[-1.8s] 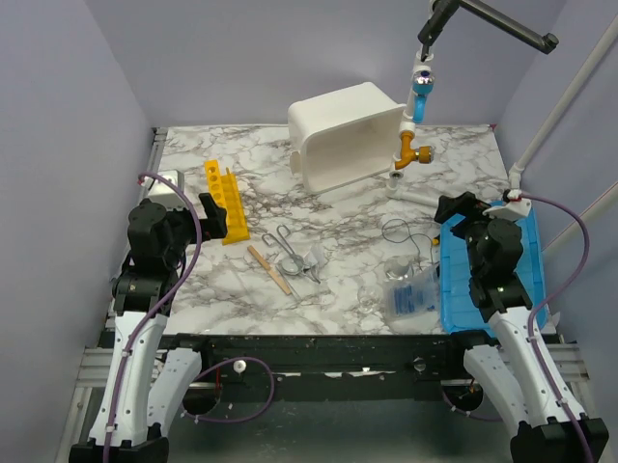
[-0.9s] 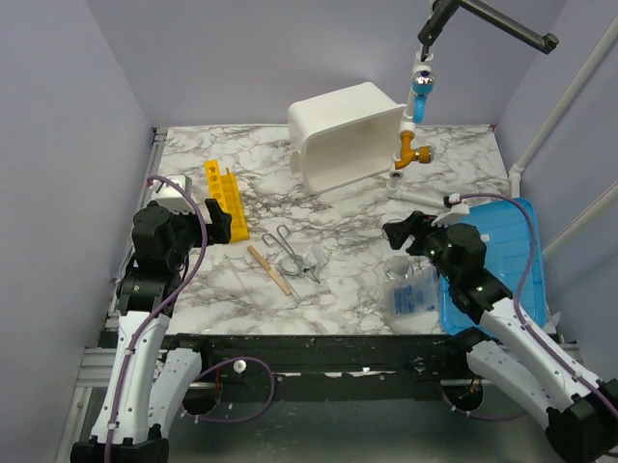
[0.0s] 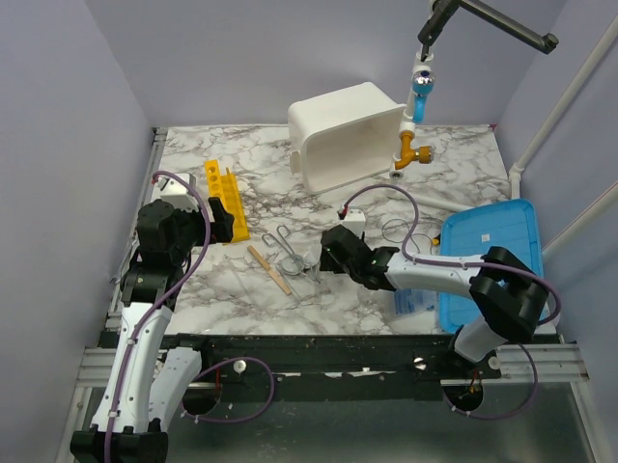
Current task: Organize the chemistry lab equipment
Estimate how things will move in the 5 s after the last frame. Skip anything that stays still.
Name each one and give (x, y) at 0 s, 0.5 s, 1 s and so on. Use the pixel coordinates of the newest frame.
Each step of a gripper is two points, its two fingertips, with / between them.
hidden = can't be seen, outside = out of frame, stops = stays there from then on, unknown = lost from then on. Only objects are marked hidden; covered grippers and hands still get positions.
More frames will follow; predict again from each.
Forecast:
clear glass test tube: (323, 276) (323, 276) (323, 276) (323, 276) (323, 276) (323, 276) (323, 276) (326, 272) (323, 244) (311, 219) (305, 216)
robot's left gripper: (197, 216)/(233, 215) (197, 216)/(232, 215) (197, 216)/(233, 215) (198, 216)/(233, 216) (199, 216)/(233, 216) (200, 216)/(232, 216) (202, 216)/(234, 216) (208, 214)/(238, 216) (239, 220)/(263, 235) (289, 244)/(302, 259) (304, 236)/(315, 243)
robot's right gripper: (322, 257)/(341, 257) (309, 257)/(327, 257) (310, 258)/(331, 257) (317, 263)/(334, 263) (312, 265)/(327, 265) (315, 265)/(327, 264) (322, 266)/(330, 265) (322, 263)/(328, 262) (318, 232)/(324, 231) (305, 209)/(310, 208) (299, 210)/(304, 209)

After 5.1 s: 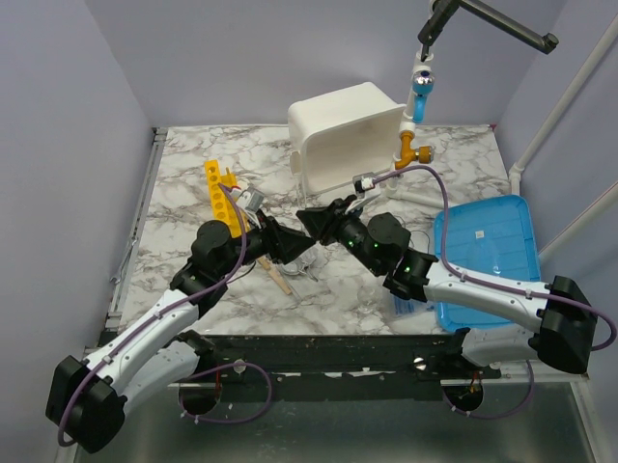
clear glass test tube: (304, 216) (304, 217) (299, 219) (297, 230) (298, 237) (300, 239) (286, 232) (248, 214) hidden hidden hidden
robot's left gripper: (306, 234)/(315, 239) (314, 238)/(317, 240) (300, 244)/(304, 246) (295, 256)/(298, 260) (295, 260)/(298, 263) (282, 248)/(304, 271) (206, 216)/(240, 220) (149, 228)/(185, 211) (135, 233)/(169, 213) stops
robot's right gripper: (299, 211)/(304, 210) (299, 214)/(310, 212) (305, 197)/(328, 193) (298, 207)/(314, 203) (300, 210)/(306, 208) (303, 211)/(308, 209) (294, 202)/(300, 198) (242, 191)/(248, 187) (210, 182)/(216, 177) (203, 186)/(209, 181) (200, 187)/(206, 182)

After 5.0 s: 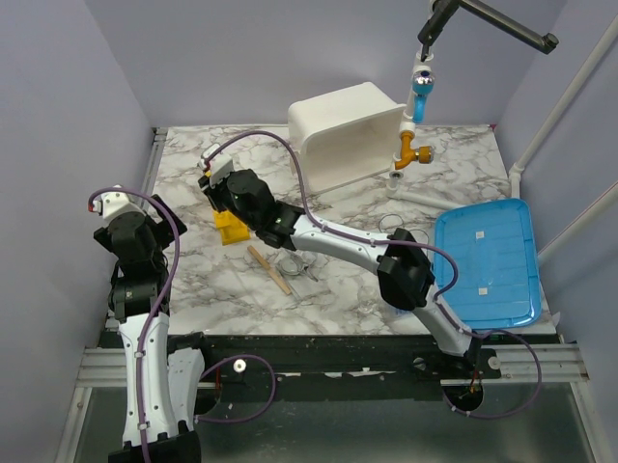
robot's left gripper: (134, 234)/(168, 213) (135, 233)/(169, 212) (137, 232)/(170, 211) (139, 231)/(173, 210) (142, 228)/(176, 209) (149, 209)/(182, 191) (169, 187)/(200, 174) (193, 190)/(219, 181) (204, 197)/(226, 192) (212, 197)/(224, 195) (214, 196)/(226, 196)
robot's right gripper: (200, 187)/(206, 182) (204, 200)/(209, 195) (203, 203)/(208, 198) (203, 205)/(208, 200) (199, 215)/(218, 199) (208, 205)/(235, 183) (249, 203)/(279, 185) (271, 206)/(301, 191) (271, 207)/(302, 194) stops

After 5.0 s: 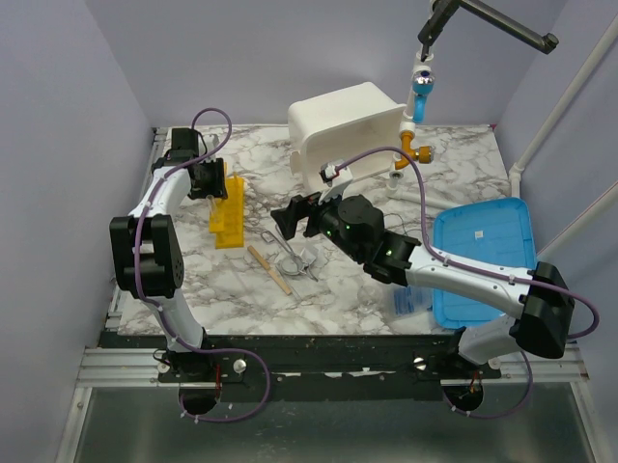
white plastic bin: (346, 138) (346, 138) (346, 138) (346, 138) (346, 138) (345, 134) (320, 147) (317, 153) (325, 156) (324, 156) (299, 147)
robot's left gripper: (214, 196)/(226, 196) (208, 196)/(233, 195) (191, 175)/(223, 172) (185, 164)/(220, 161) (191, 166)/(225, 162) (191, 166)/(226, 162) stops
robot's right gripper: (273, 211)/(303, 198) (277, 211)/(307, 199) (295, 206)/(329, 198) (292, 174)/(324, 174) (288, 153)/(316, 155) (294, 138)/(297, 138) (277, 142)/(280, 142) (289, 156)/(292, 156) (293, 162)/(297, 161) (285, 167)/(289, 165) (266, 174)/(294, 160)

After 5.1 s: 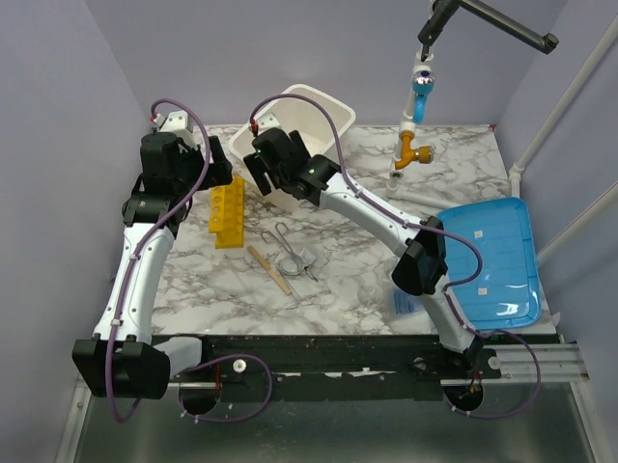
white plastic bin: (293, 145) (293, 145) (295, 142) (307, 147) (321, 155) (323, 155) (313, 158) (306, 161) stops
robot's right gripper: (266, 180)/(295, 163) (269, 189)/(295, 169) (280, 180)/(291, 167) (280, 183)/(283, 179) (271, 187)/(275, 184) (262, 178)/(267, 177) (250, 183)/(260, 180) (244, 186)/(274, 177) (286, 210)/(315, 199) (284, 269)/(305, 255) (302, 283)/(319, 272)

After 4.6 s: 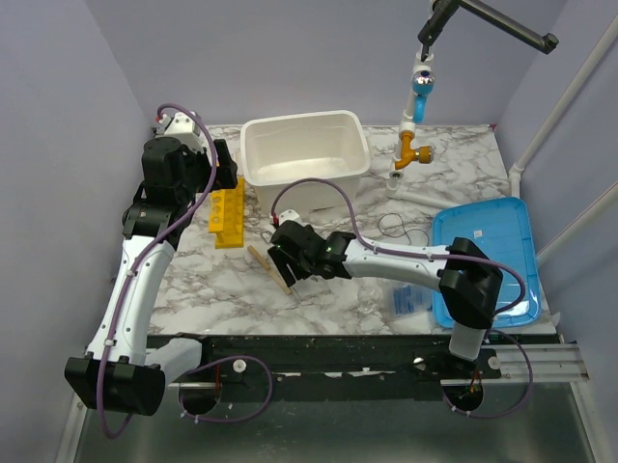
metal crucible tongs: (289, 250) (290, 249) (291, 249) (290, 235) (286, 197) (286, 140) (282, 141) (288, 156) (295, 170) (301, 181) (301, 182)
robot's right gripper: (287, 273)/(309, 259) (305, 282)/(317, 274) (310, 282)/(312, 280) (313, 273)/(315, 273) (318, 248)/(320, 247) (316, 186)/(318, 184) (313, 161)/(315, 160) (323, 180)/(324, 178) (323, 176)/(325, 172) (314, 172)/(325, 156) (302, 140)/(329, 121)

